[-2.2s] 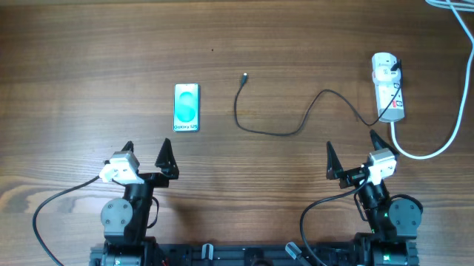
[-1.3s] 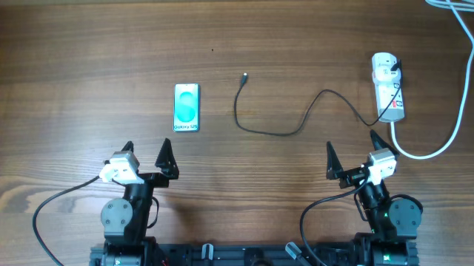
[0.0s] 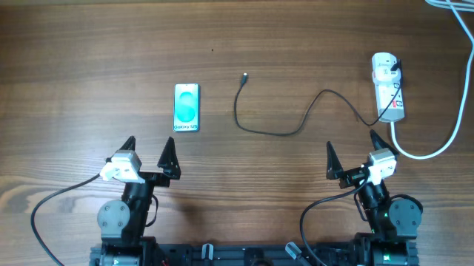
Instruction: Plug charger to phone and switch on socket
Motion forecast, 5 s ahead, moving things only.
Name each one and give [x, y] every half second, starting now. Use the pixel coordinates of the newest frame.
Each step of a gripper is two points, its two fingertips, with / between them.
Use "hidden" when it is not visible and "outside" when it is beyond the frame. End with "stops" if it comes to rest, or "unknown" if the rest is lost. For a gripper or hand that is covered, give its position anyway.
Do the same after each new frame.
blue-screen Galaxy phone: [187, 107] [187, 107] [187, 107] [187, 107] [187, 107] [187, 107] [187, 107] [187, 104] [187, 86] [187, 69] [192, 67]
robot's left gripper: [134, 137]/[171, 138] [145, 101]/[183, 107] [158, 65]/[195, 71] [169, 69]/[204, 75] [173, 94]/[200, 96] [174, 102]/[201, 101] [175, 109]/[200, 108] [177, 109]/[198, 108] [172, 94]/[195, 92] [176, 73]/[201, 67] [181, 72]/[204, 63]

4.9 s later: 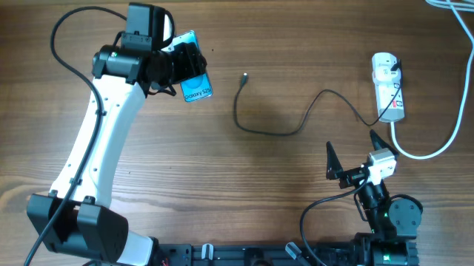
blue-screen Galaxy phone: [190, 66] [196, 71] [199, 74] [203, 70] [207, 66] [214, 67] [223, 70] [224, 68] [223, 68] [223, 68] [222, 72]
robot's left gripper: [180, 72]/[204, 63] [187, 77]/[209, 67] [189, 81]/[207, 68] [189, 79]/[207, 64] [198, 74]/[215, 59] [209, 75]/[220, 53] [220, 79]/[225, 51] [222, 79]/[224, 49] [222, 79]/[224, 49] [221, 79]/[223, 49] [218, 78]/[222, 49]
robot's right gripper: [329, 143]/[369, 131] [329, 143]/[369, 131] [329, 143]/[369, 131] [329, 143]/[369, 131] [320, 147]/[353, 132] [309, 130]/[333, 129] [305, 134]/[321, 154] [304, 143]/[320, 167] [309, 132]/[330, 146] [286, 108]/[312, 109] [265, 96]/[289, 91]

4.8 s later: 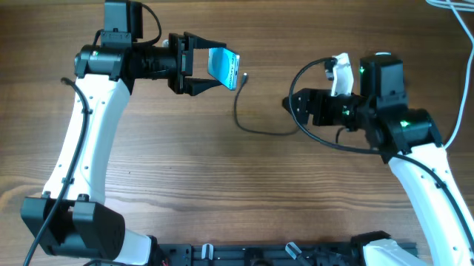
blue-screen Galaxy phone: [223, 68] [221, 78] [219, 87] [218, 87] [215, 87] [244, 69] [265, 64] [261, 64] [257, 61] [254, 58] [250, 57]
robot's left gripper: [221, 79]/[223, 49] [211, 88]/[219, 62] [207, 96]/[216, 71] [207, 97]/[216, 72] [207, 97]/[216, 70] [213, 83]/[233, 50] [231, 61]/[249, 46] [232, 52]/[244, 37] [232, 56]/[244, 41] [242, 56]/[253, 45] [247, 56]/[255, 47]
robot's right gripper: [283, 102]/[308, 102] [238, 89]/[263, 87] [212, 87]/[229, 86] [208, 87]/[217, 87] [213, 86]/[213, 86] [246, 75]/[247, 75] [269, 66]/[269, 66] [259, 69]/[258, 69] [260, 66]/[260, 67] [252, 60]/[252, 61] [250, 60]/[250, 61]

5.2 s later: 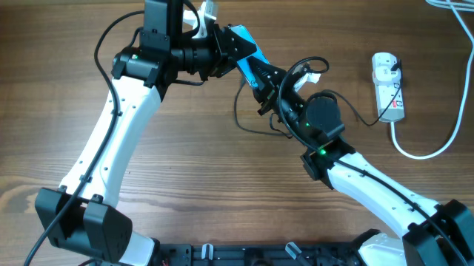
blue-screen Galaxy phone: [250, 57] [248, 56] [209, 62] [193, 64] [182, 57] [182, 58] [182, 58] [182, 58] [182, 58] [183, 59] [183, 62]
robot's left gripper: [248, 56]/[255, 49] [250, 53]/[250, 52] [211, 58]/[211, 57] [197, 64]/[197, 63] [186, 54]/[186, 54] [186, 55]/[186, 55] [186, 55]/[186, 55] [186, 55]/[186, 55] [186, 55]/[186, 55] [186, 56]/[186, 56] [186, 59]/[187, 59]
robot's right gripper: [249, 60]/[249, 61] [249, 59]/[249, 60] [247, 76]/[251, 87] [253, 118]/[270, 121] [246, 57]/[264, 59] [245, 56]/[262, 60] [237, 71]/[250, 74] [239, 71]/[252, 75] [238, 75]/[248, 78] [241, 85]/[241, 85] [254, 102]/[254, 102]

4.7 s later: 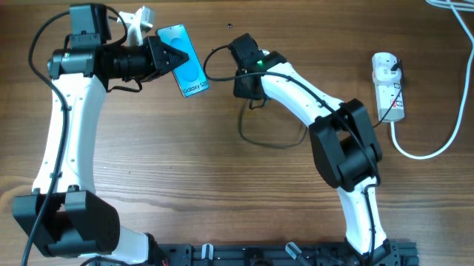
blue-screen Galaxy phone: [183, 61] [183, 63] [183, 64] [178, 64] [175, 64] stops
black charger cable: [310, 121] [310, 124] [310, 124] [310, 123] [310, 123] [318, 128] [322, 136] [320, 137] [316, 136] [318, 134] [318, 139]
robot's left gripper: [186, 57]/[186, 57] [187, 61]/[187, 60] [187, 61]/[187, 60] [182, 61]/[182, 61] [178, 62]/[179, 62] stops
robot's right gripper: [251, 91]/[251, 91] [253, 104]/[253, 104] [250, 99]/[250, 99] [247, 89]/[254, 90] [245, 89]/[252, 91] [260, 98]/[260, 98] [261, 113]/[263, 112] [256, 124]/[263, 124] [258, 118]/[259, 118] [258, 110]/[259, 110] [262, 121]/[263, 121]

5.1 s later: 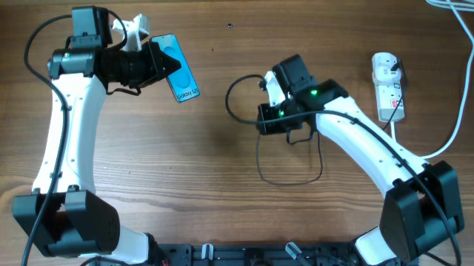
blue-screen Galaxy phone: [176, 68] [181, 66] [195, 55] [195, 56] [195, 58] [195, 58] [198, 59] [199, 59] [202, 64] [204, 75] [213, 98]
black charger cable: [318, 140] [302, 143] [293, 137] [291, 134] [290, 133] [291, 133] [292, 133] [293, 133] [293, 136] [292, 135] [293, 141]
robot's left gripper: [178, 65]/[178, 65] [186, 63]/[186, 63] [199, 52]/[199, 52] [199, 52]/[199, 52] [200, 56]/[200, 56] [200, 56]/[200, 56] [205, 57]/[205, 57] [205, 57]/[205, 57] [205, 59]/[205, 59] [203, 79]/[203, 79] [218, 101]/[218, 101]
robot's right gripper: [258, 127]/[259, 127] [232, 138]/[232, 138] [214, 123]/[214, 123] [211, 116]/[211, 115] [210, 114]/[210, 114] [211, 114]/[211, 114] [214, 113]/[214, 113] [215, 112]/[215, 112] [216, 111]/[216, 110] [227, 105]/[238, 104] [243, 108]/[260, 109]

